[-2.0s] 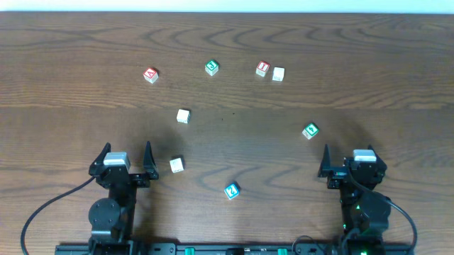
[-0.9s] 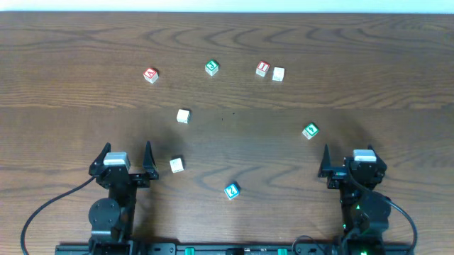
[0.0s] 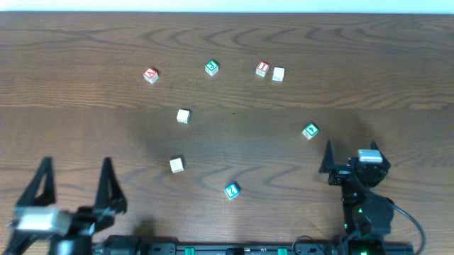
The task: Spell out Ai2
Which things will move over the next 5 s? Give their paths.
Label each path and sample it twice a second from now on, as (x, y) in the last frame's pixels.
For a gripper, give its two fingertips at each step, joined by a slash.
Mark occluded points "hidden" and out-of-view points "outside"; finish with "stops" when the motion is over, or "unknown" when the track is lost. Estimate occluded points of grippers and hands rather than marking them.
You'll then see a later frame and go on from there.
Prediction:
left gripper: (48, 157)/(108, 157) (7, 108)/(98, 106) (63, 79)/(127, 71) (118, 69)/(150, 46) (130, 76)/(162, 43) (137, 81)/(162, 52) (141, 82)/(161, 57) (141, 82)/(160, 60) (143, 82)/(161, 61) (143, 83)/(160, 66) (143, 83)/(161, 70)
right gripper: (329, 140)/(374, 141) (357, 137)/(408, 139) (335, 105)/(388, 116) (309, 106)/(362, 127) (299, 110)/(353, 129) stops

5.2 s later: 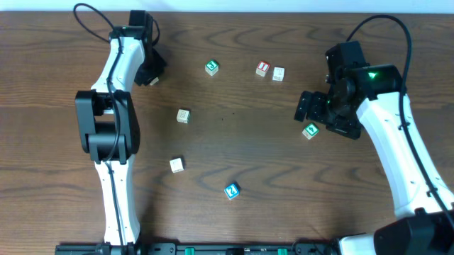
red letter A block: (152, 77) (177, 89) (200, 100) (214, 109) stops
left gripper: (143, 83)/(162, 72) (168, 90)/(186, 85) (192, 98)/(210, 98) (205, 107)/(223, 106) (204, 108)/(226, 107) (185, 88)/(223, 87) (155, 81)/(203, 80) (142, 85)/(192, 85) stops
right gripper: (300, 113)/(354, 132) (300, 114)/(355, 133) (300, 115)/(356, 134) (300, 116)/(356, 135) (300, 115)/(356, 135) (298, 102)/(348, 123) (272, 73)/(313, 94) (254, 57)/(290, 79) (252, 54)/(284, 77) (250, 55)/(279, 77) (251, 61)/(276, 78)

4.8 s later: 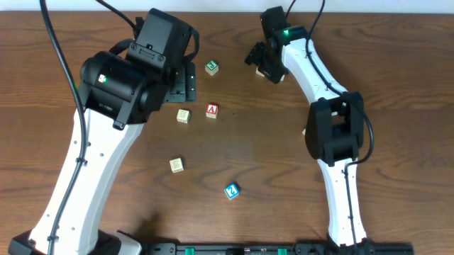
red letter I block: (262, 68) (262, 68) (262, 73) (261, 78) (260, 84) (260, 81) hidden hidden hidden hidden (242, 111)
left gripper: (142, 85)/(192, 85) (142, 85)/(192, 85) (141, 87)/(191, 87) (140, 88)/(190, 88) (140, 90)/(189, 90) (139, 92)/(189, 92) (134, 98)/(185, 98) (128, 103)/(179, 102) (126, 104)/(178, 102) (129, 100)/(181, 99) (128, 100)/(179, 99)
right gripper: (250, 60)/(277, 79) (253, 63)/(275, 77) (251, 69)/(273, 80) (250, 76)/(271, 82) (249, 82)/(269, 84) (248, 80)/(269, 81) (269, 76)/(290, 78) (269, 95)/(290, 97) (254, 111)/(275, 116) (244, 105)/(263, 113) (235, 107)/(254, 113)

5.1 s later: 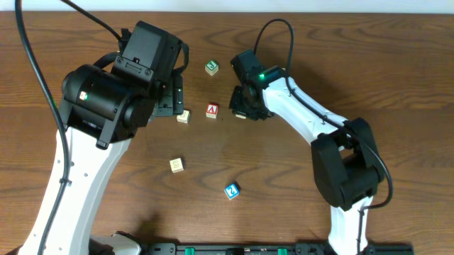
left gripper: (128, 100)/(179, 98) (127, 99)/(177, 98) (127, 99)/(177, 98) (127, 99)/(177, 98) (127, 99)/(177, 98) (127, 99)/(177, 98) (137, 99)/(184, 99) (165, 104)/(204, 107) (190, 112)/(224, 120) (193, 110)/(225, 118) (195, 108)/(225, 116)
right gripper: (234, 107)/(253, 113) (228, 106)/(247, 111) (227, 106)/(246, 111) (225, 109)/(244, 113) (225, 110)/(243, 113) (224, 107)/(247, 110) (261, 89)/(295, 96) (302, 89)/(341, 104) (332, 99)/(373, 118) (333, 101)/(374, 120) (333, 103)/(375, 123)

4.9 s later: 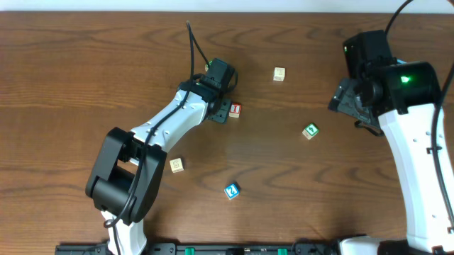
left gripper: (195, 108)/(226, 116) (197, 110)/(225, 118) (199, 109)/(224, 115) (199, 111)/(225, 113) (200, 112)/(226, 112) (201, 111)/(224, 111) (203, 108)/(215, 108) (202, 112)/(215, 111) stops

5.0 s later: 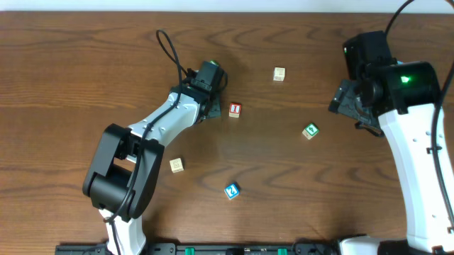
left gripper: (204, 114)/(216, 112) (209, 113)/(220, 111) (210, 112)/(221, 110) (210, 112)/(221, 110) (210, 112)/(222, 110) (193, 111)/(213, 109) (148, 108)/(189, 107) (106, 109)/(164, 107) (71, 115)/(137, 110) (55, 118)/(125, 109) (55, 118)/(125, 109)
right gripper: (333, 105)/(375, 124) (333, 105)/(375, 124) (333, 105)/(375, 124) (333, 105)/(375, 124) (333, 105)/(375, 124) (331, 112)/(373, 132) (326, 131)/(368, 154) (300, 150)/(341, 177) (240, 171)/(280, 202) (216, 179)/(253, 211) (219, 179)/(251, 208)

